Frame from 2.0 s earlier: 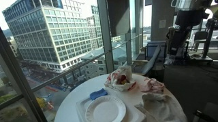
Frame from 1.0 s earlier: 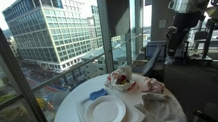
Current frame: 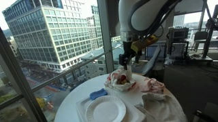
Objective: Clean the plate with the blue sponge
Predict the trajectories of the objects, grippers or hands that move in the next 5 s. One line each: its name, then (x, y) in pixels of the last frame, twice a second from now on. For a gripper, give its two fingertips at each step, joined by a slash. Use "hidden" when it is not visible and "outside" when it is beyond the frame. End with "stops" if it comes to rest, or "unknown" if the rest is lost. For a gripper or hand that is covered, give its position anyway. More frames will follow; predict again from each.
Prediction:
gripper: (137, 63)/(126, 69) (120, 74)/(112, 82) (110, 77)/(102, 85) (111, 78)/(104, 86) (110, 75)/(102, 81) (106, 83)/(98, 90) (107, 83)/(98, 89) (106, 87)/(96, 91) (104, 88)/(94, 92) (99, 85)/(91, 92) (104, 83)/(101, 91)

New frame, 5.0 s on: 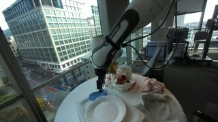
blue sponge: (98, 95) (98, 95) (98, 95) (98, 95) (98, 95) (97, 94) (96, 94) (95, 92) (96, 88) (98, 84) (104, 93)
gripper: (104, 83)/(101, 91) (103, 88)/(106, 96) (103, 87)/(110, 93) (101, 87)/(109, 92) (101, 89)/(108, 95) (100, 89)/(108, 95) (101, 91)/(106, 95) (100, 88)/(102, 90) (102, 84)/(103, 85) (103, 81)/(104, 82) (110, 91)/(111, 92)

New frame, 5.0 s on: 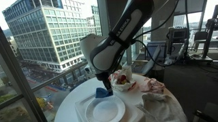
blue sponge: (104, 93) (105, 100) (107, 104) (107, 104) (107, 104) (107, 104) (107, 103) (107, 103) (107, 103) (104, 107) (102, 111)
gripper: (110, 91)/(111, 92) (111, 98)/(112, 100) (111, 95)/(112, 102) (110, 91)/(110, 102) (109, 93)/(105, 103) (109, 96)/(104, 107) (109, 100)/(106, 107) (108, 101)/(106, 104) (107, 101)/(106, 103) (104, 106)/(103, 107) (101, 111)/(100, 112)

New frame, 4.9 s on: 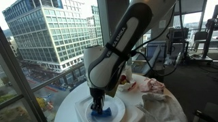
blue sponge: (101, 113) (107, 101) (108, 100) (103, 112) (109, 103) (112, 99) (109, 102) (108, 103) (109, 100) stops
gripper: (100, 111)/(100, 113) (108, 99)/(107, 100) (108, 99)/(107, 100) (102, 111)/(102, 112) (111, 99)/(110, 100) (109, 102)/(109, 103) (104, 112)/(103, 114) (110, 99)/(109, 100) (109, 99)/(109, 100) (111, 92)/(108, 99) (109, 82)/(103, 91)

